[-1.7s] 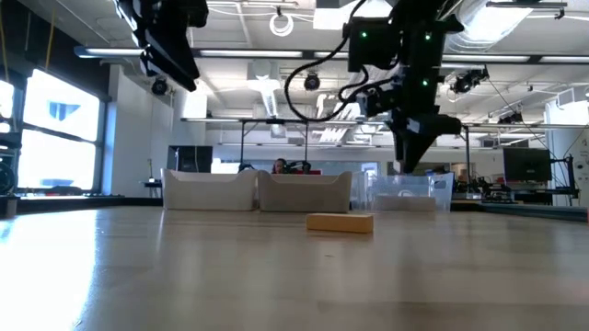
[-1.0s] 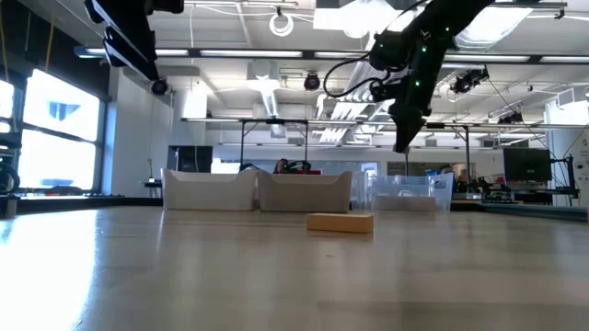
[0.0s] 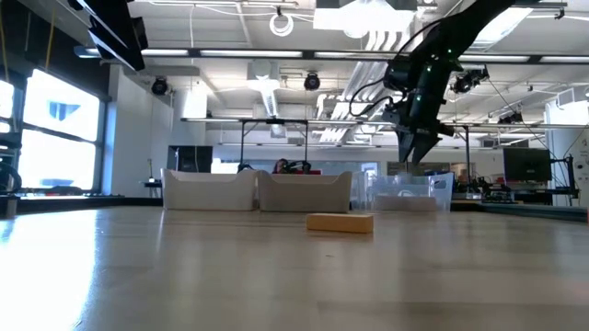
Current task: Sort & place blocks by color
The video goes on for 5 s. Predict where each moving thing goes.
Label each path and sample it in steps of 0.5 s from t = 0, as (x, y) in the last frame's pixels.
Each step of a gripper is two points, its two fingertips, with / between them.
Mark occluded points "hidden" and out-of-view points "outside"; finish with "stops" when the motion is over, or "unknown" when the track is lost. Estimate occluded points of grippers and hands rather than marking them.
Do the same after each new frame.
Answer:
plain wooden block: (406, 178) (399, 188) (392, 197) (388, 202) stops
robot's left gripper: (141, 68)/(134, 48) (142, 68)/(135, 48) (142, 68)/(135, 48) (143, 68)/(136, 49) (145, 67)/(138, 48) (149, 64)/(142, 44) (146, 64)/(145, 43) stops
robot's right gripper: (402, 163)/(412, 165) (398, 159)/(411, 166) (396, 150)/(404, 161) (425, 133)/(421, 149) (479, 105)/(447, 129) (529, 41)/(458, 77) outside/(487, 4) outside/(527, 101) outside/(567, 202) outside/(579, 250) outside

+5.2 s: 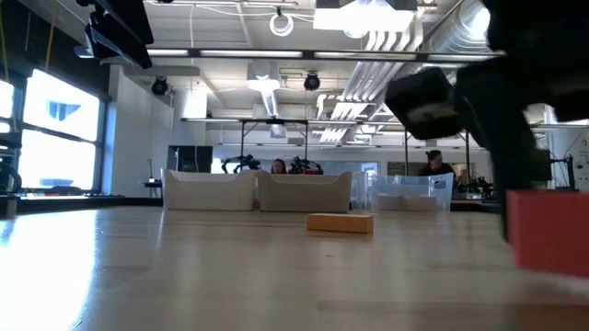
red block: (557, 234) (418, 121) (326, 38) (302, 1) hidden hidden hidden (282, 1) (282, 1) (283, 1) (272, 22)
robot's left gripper: (150, 66)/(150, 45) (177, 73)/(181, 56) (228, 46)/(230, 26) (247, 23)/(243, 7) (253, 13)/outside (269, 3)/outside (281, 14)/outside (280, 7)/outside (282, 5)/outside outside outside
robot's right gripper: outside/(551, 243) (391, 105)/(367, 107) (332, 37)/(322, 41) outside/(300, 0) outside outside outside outside/(284, 1) outside outside outside/(282, 3)

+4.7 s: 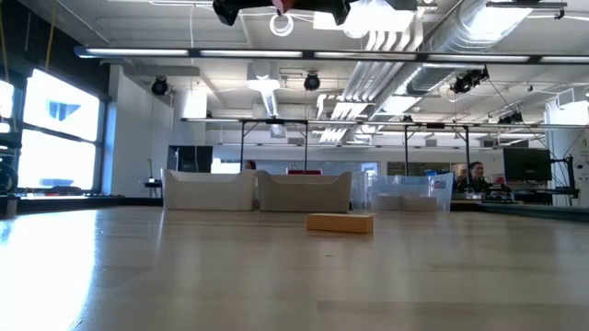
red block: (283, 1) (264, 37) (245, 73) (228, 108) (220, 143) (213, 167) (212, 172) hidden hidden hidden hidden
flat orange block: (340, 222) (340, 222) (340, 222) (340, 222) (340, 222) (340, 222) (340, 222) (340, 222) (340, 222) (335, 219) (310, 202)
robot's left gripper: outside (278, 7)/outside (249, 68)/(250, 66) (224, 104)/(226, 105) (212, 138)/(216, 139) (208, 162)/(213, 164) (205, 163)/(216, 165) (210, 153)/(223, 151) (207, 107)/(218, 99) (187, 93)/(196, 82) (165, 94)/(170, 82)
robot's right gripper: outside outside/(285, 11) (292, 22)/(297, 38) (306, 34)/(309, 57) (311, 23)/(314, 51) (302, 52)/(306, 78) (308, 112)/(312, 130) (333, 177)/(339, 179) (340, 223)/(346, 215) (342, 228)/(345, 225) (323, 217)/(327, 215)

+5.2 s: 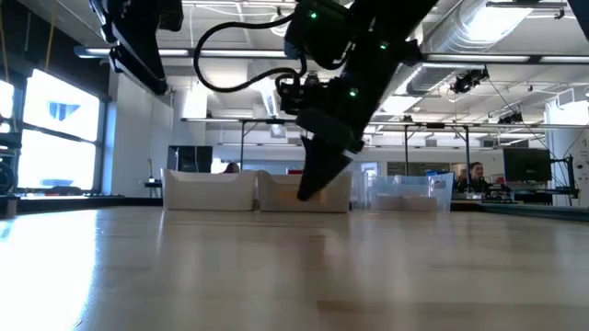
flat orange block: (300, 195) (283, 159) (301, 156) (317, 163) hidden hidden hidden hidden hidden hidden hidden
robot's left gripper: (161, 92)/(163, 79) (141, 86)/(139, 70) (118, 74)/(109, 52) (92, 71)/(78, 46) (47, 78)/(21, 52) outside outside outside outside outside outside
robot's right gripper: (304, 199)/(308, 198) (280, 159)/(284, 158) (299, 158)/(304, 157) (314, 166)/(320, 166) (316, 167)/(326, 167) (311, 166)/(322, 167) (308, 145)/(319, 148) (306, 143)/(317, 145) (306, 143)/(317, 146) (308, 145)/(319, 147) (310, 148)/(318, 149)

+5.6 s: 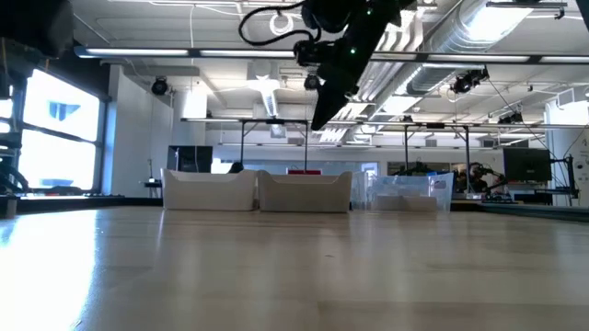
plain wooden block: hidden hidden (199, 10) hidden hidden hidden hidden hidden hidden hidden (317, 7)
robot's left gripper: outside (86, 109)/(73, 93) (188, 39)/(182, 19) outside outside outside outside outside outside outside outside
robot's right gripper: (312, 130)/(315, 129) (340, 117)/(337, 117) (351, 77)/(344, 79) (334, 7)/(323, 9) outside outside outside outside outside outside outside

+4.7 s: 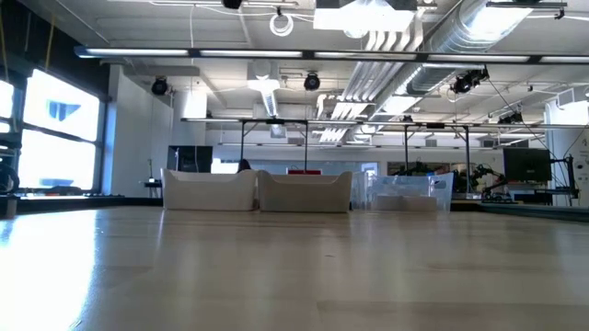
plain wooden block: hidden (317, 7) (341, 56) (365, 104) (383, 148) (380, 175) (376, 202) stops
robot's left gripper: outside outside (264, 13)/outside outside (193, 17)/outside (175, 51)/(156, 20) (167, 74)/(146, 52) (170, 74)/(153, 56) (172, 77)/(157, 60) stops
robot's right gripper: outside (314, 11)/(316, 8) (344, 79)/(347, 77) (358, 108)/(364, 108) (384, 153)/(391, 153) (382, 174)/(390, 175) (375, 168)/(387, 170) (354, 110)/(360, 119) (377, 59)/(375, 74) (416, 60)/(403, 78) (439, 94)/(426, 109)

